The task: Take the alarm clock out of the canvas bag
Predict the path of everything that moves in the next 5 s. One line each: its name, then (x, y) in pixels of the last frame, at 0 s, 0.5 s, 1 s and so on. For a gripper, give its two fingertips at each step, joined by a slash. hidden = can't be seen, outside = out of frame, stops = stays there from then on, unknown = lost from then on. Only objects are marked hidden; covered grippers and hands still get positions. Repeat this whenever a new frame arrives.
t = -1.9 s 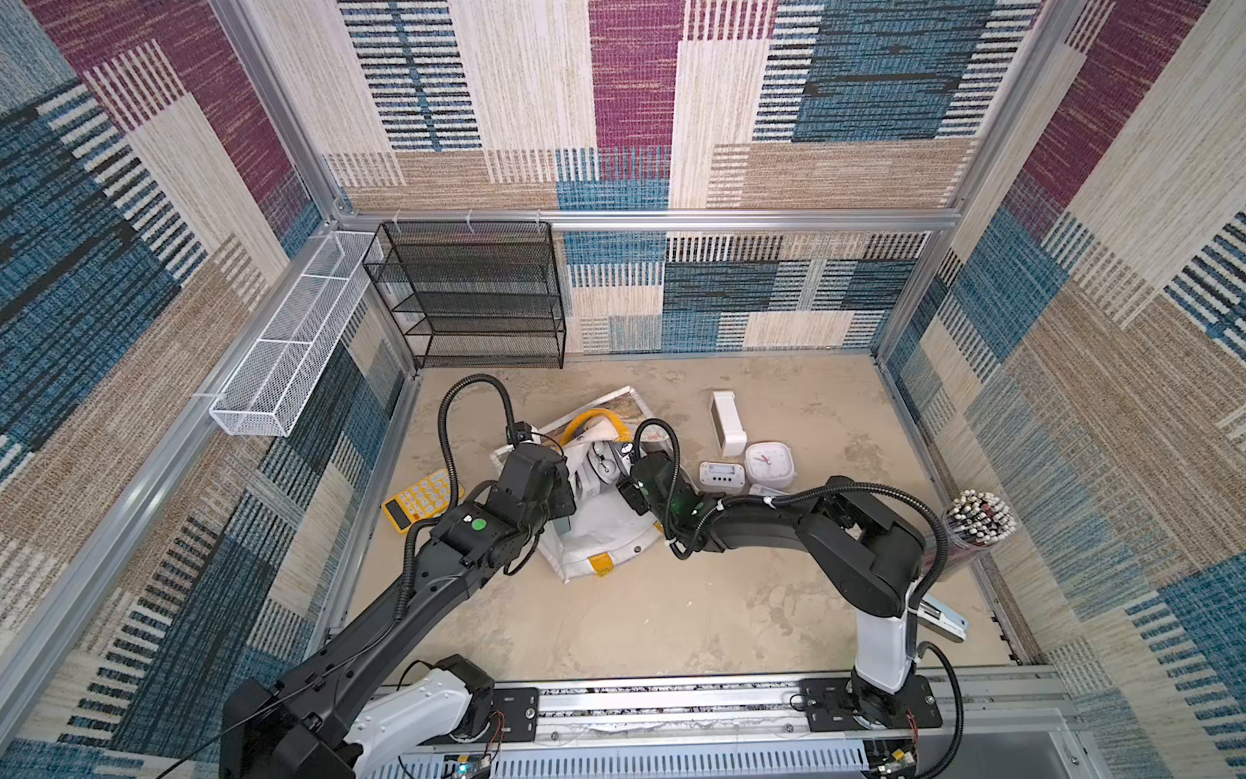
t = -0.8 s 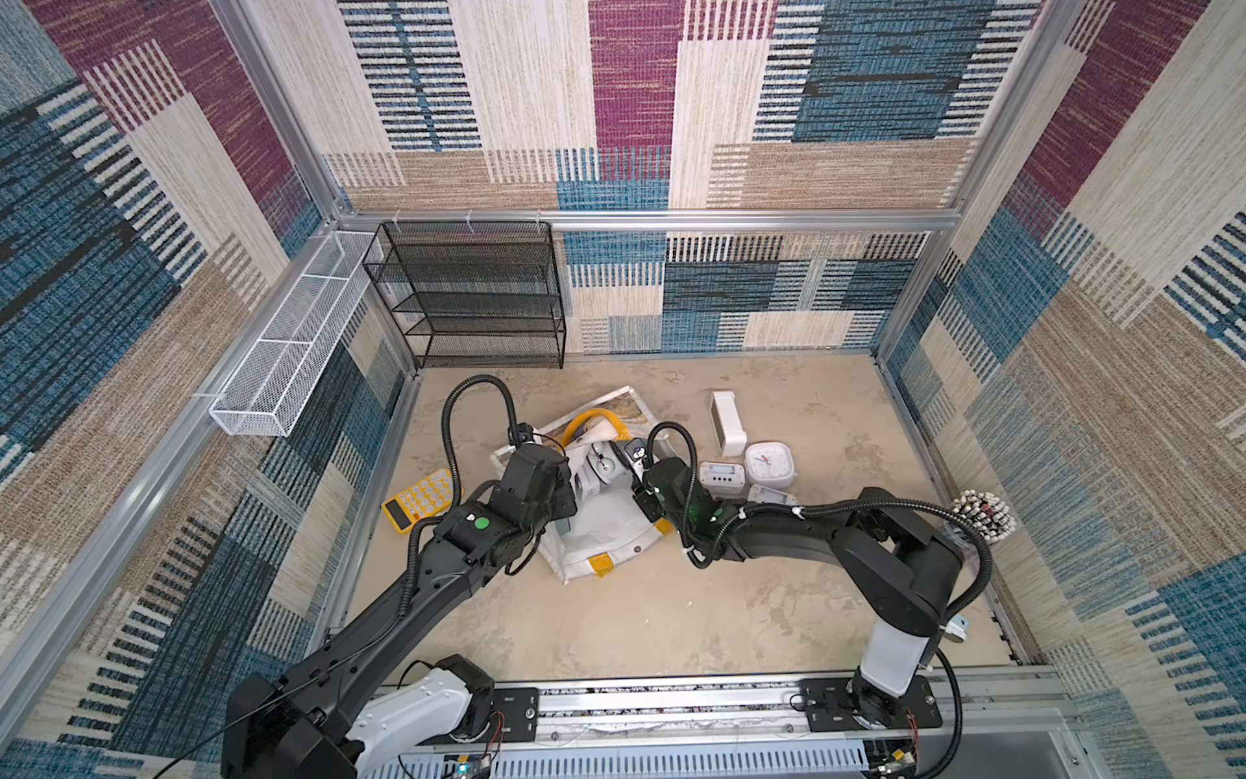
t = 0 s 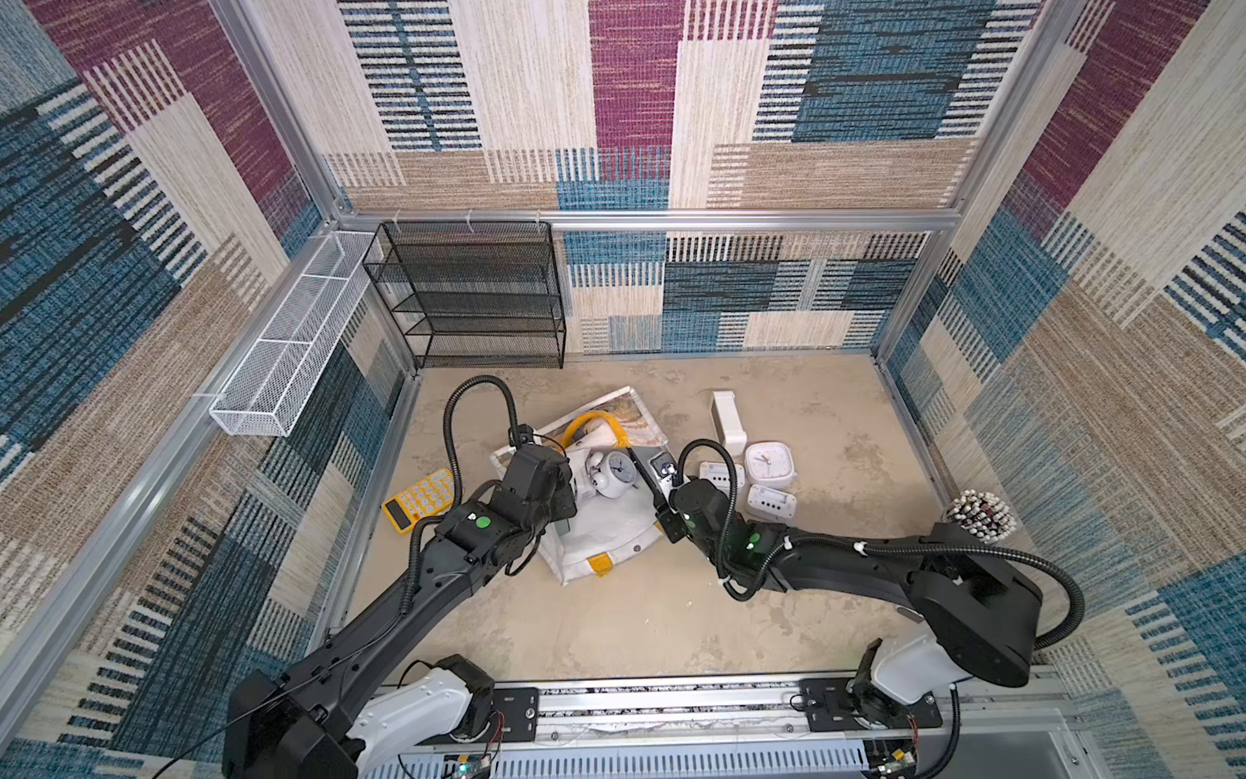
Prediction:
gray rectangular clock with black face: (650, 477) (662, 487) (672, 491) (689, 486) (715, 480) (749, 461) (741, 456) (720, 435) (701, 421) (692, 419) (690, 418)
robot's right gripper: (654, 492)/(672, 479) (667, 503)/(686, 490) (679, 510)/(698, 497) (695, 513)/(715, 500) (720, 509)/(741, 497) (747, 491)/(770, 483) (740, 483)/(762, 477) (720, 459)/(741, 453) (701, 440)/(722, 436) (694, 436)/(713, 432) (689, 431)/(708, 428)

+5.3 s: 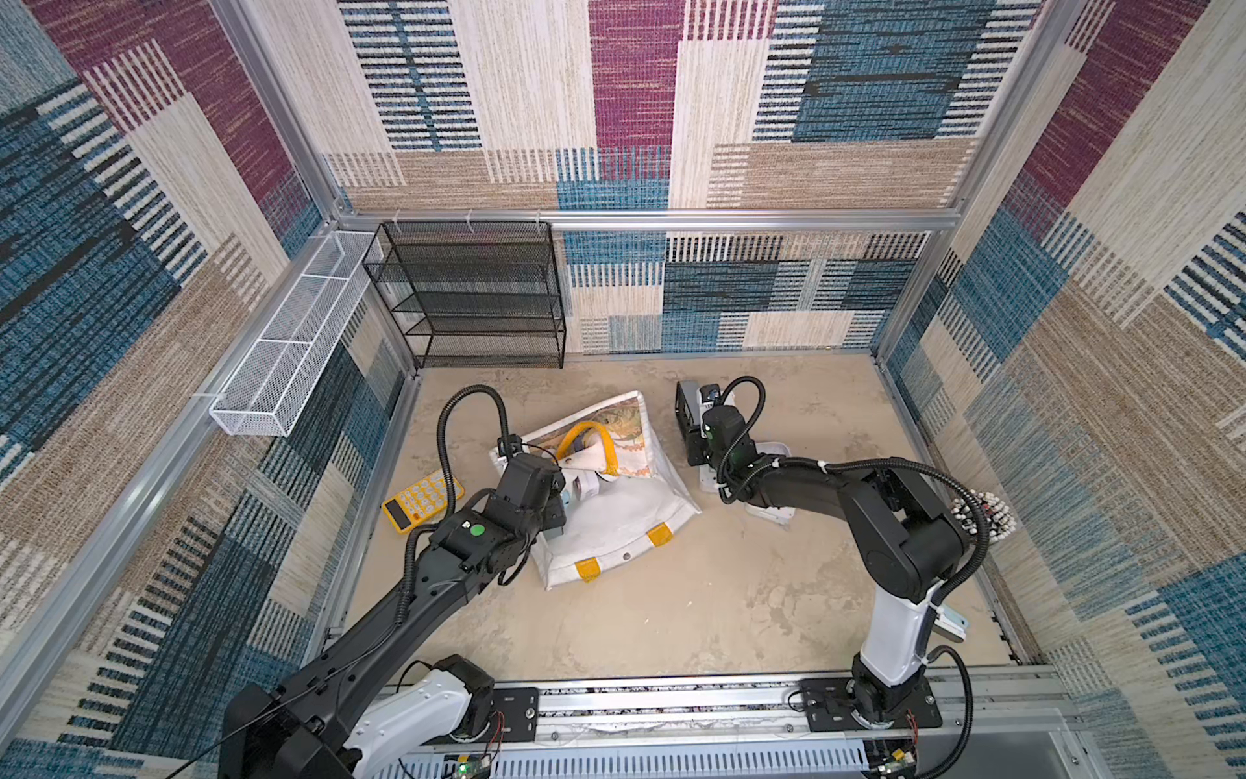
robot's right gripper: (689, 429)/(708, 426) (689, 432)/(711, 428) (691, 433)/(722, 429) (697, 438)/(740, 434) (705, 447)/(750, 446) (691, 472)/(734, 465) (685, 492)/(725, 485) (660, 518)/(697, 505) (613, 530)/(647, 512) (595, 517)/(634, 502) (588, 512)/(623, 496)

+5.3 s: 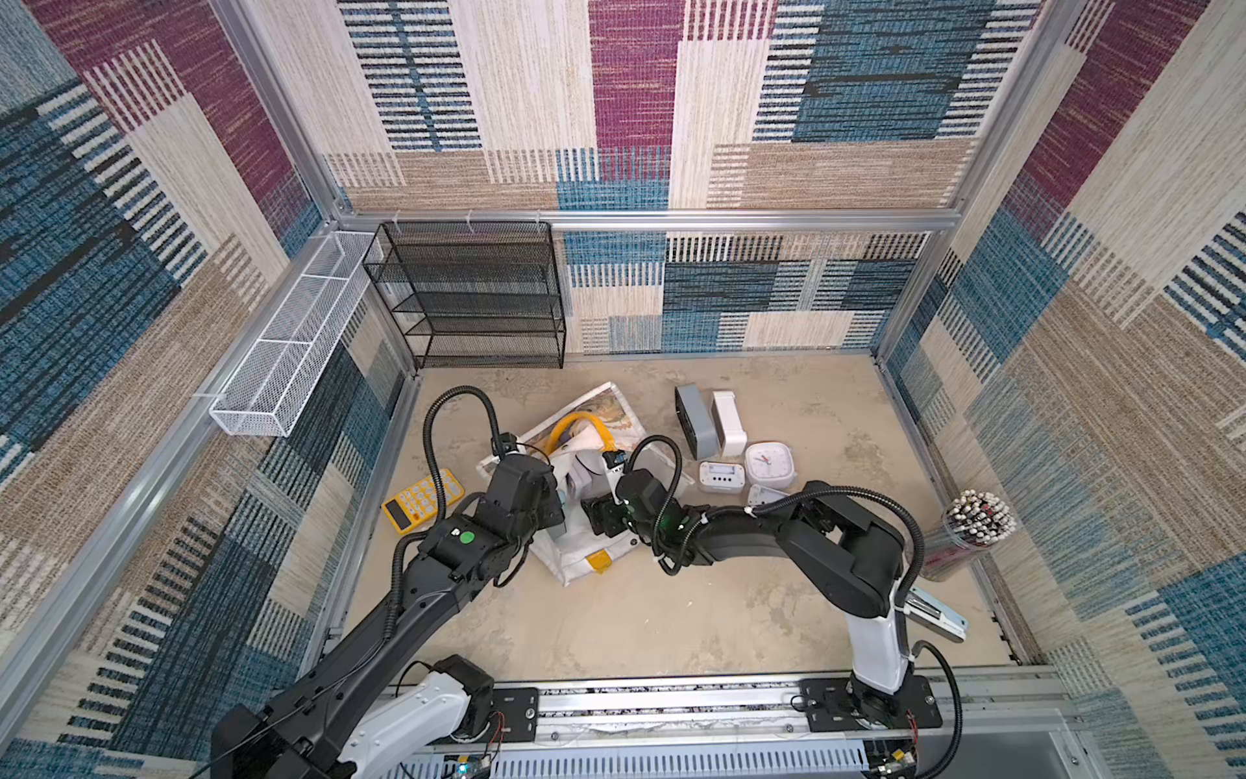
robot's right gripper: (584, 502)/(616, 487) (577, 502)/(607, 483) (583, 514)/(614, 495) (563, 496)/(594, 479) (565, 490)/(595, 475) (560, 486)/(587, 470) (558, 484)/(579, 471) (564, 483)/(579, 472) (571, 489)/(587, 478) (580, 499)/(596, 487) (588, 504)/(603, 491)

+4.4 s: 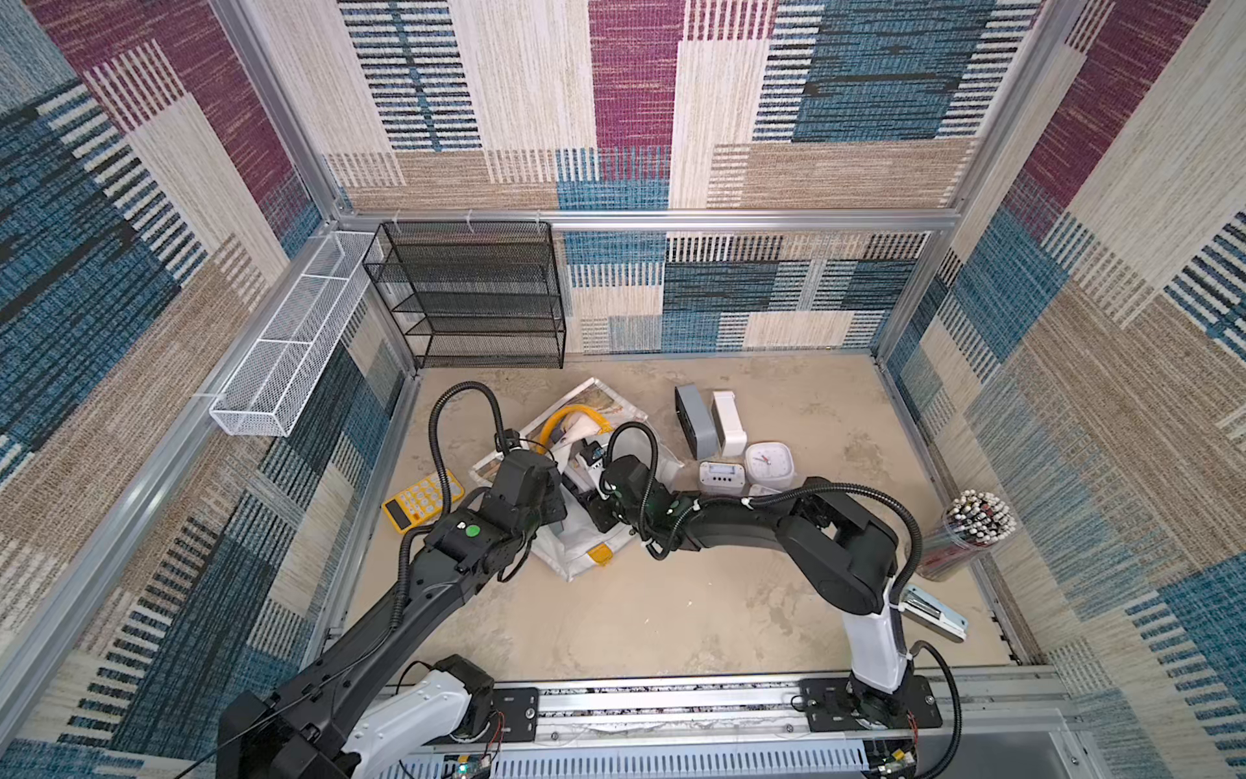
small white digital clock: (576, 481) (585, 484) (600, 488) (622, 497) (650, 503) (681, 505) (701, 506) (706, 504) stops
robot's right gripper: (578, 497)/(594, 486) (586, 504)/(602, 491) (600, 507)/(616, 494) (623, 516)/(639, 503) (649, 523)/(665, 509) (681, 524)/(699, 513) (704, 526)/(723, 519) (710, 522)/(729, 517) (707, 521)/(728, 516) (701, 518)/(736, 509) (699, 509)/(745, 501)

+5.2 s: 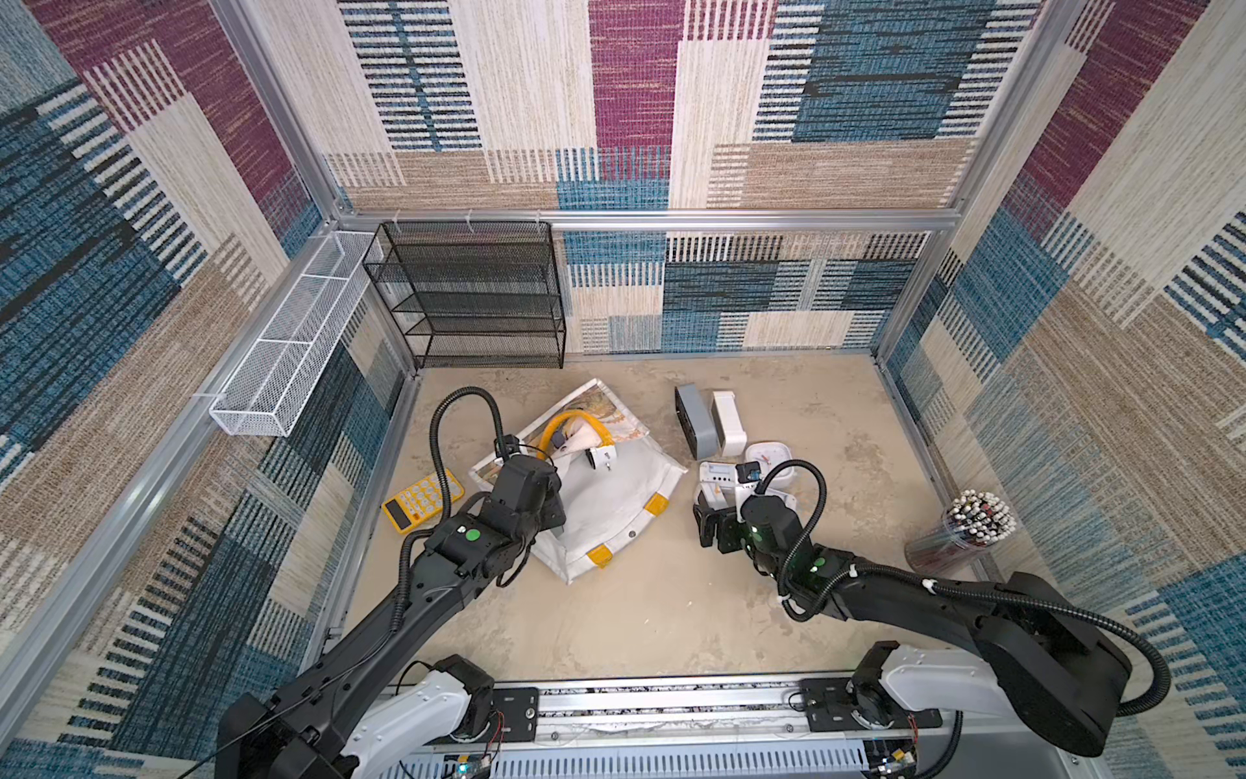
robot's right gripper: (695, 508)/(740, 499) (683, 499)/(724, 486) (624, 519)/(661, 497) (579, 519)/(616, 495) (561, 524)/(597, 498) (545, 528)/(578, 499) (533, 527)/(565, 498) (528, 522)/(560, 495) (535, 520)/(558, 500) (543, 517)/(558, 503) (552, 524)/(566, 510)

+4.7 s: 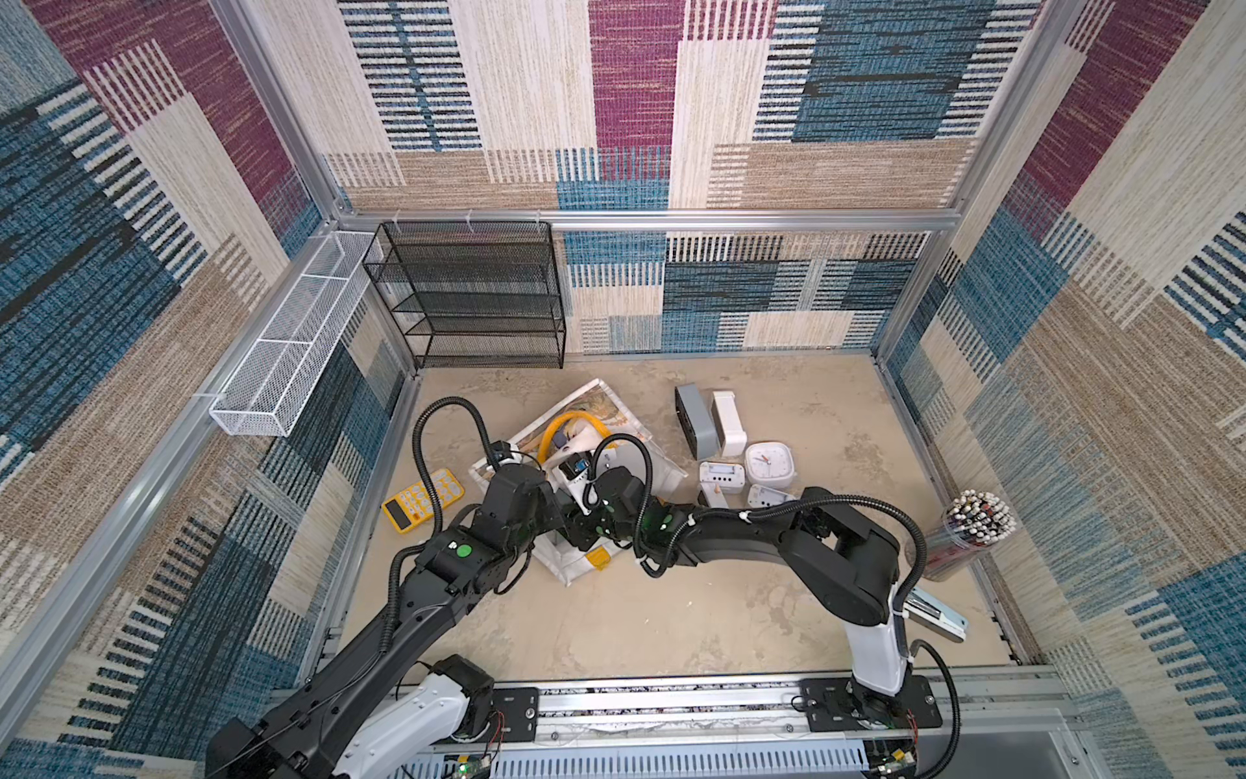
teal square clock: (563, 508) (571, 512) (581, 516) (593, 516) (591, 512) (603, 505) (627, 512) (653, 491) (680, 465) (674, 455) (666, 446)
round black and blue alarm clock: hidden (582, 468) (585, 471) (590, 470) (590, 469) (586, 478) (576, 493) (572, 497) stops
robot's left gripper: (544, 495)/(547, 494) (543, 495)/(545, 494) (543, 497)/(546, 495) (543, 496)/(546, 495) (540, 497)/(543, 496) (538, 499)/(540, 498) (523, 508)/(525, 506) (514, 511)/(516, 510) stops
robot's right gripper: (546, 519)/(561, 505) (558, 527)/(572, 513) (577, 536)/(590, 520) (600, 541)/(614, 525) (601, 532)/(615, 517) (605, 525)/(621, 511) (636, 538)/(651, 521) (675, 524)/(690, 507) (689, 494)/(706, 480) (672, 460)/(690, 450) (663, 457)/(682, 448)

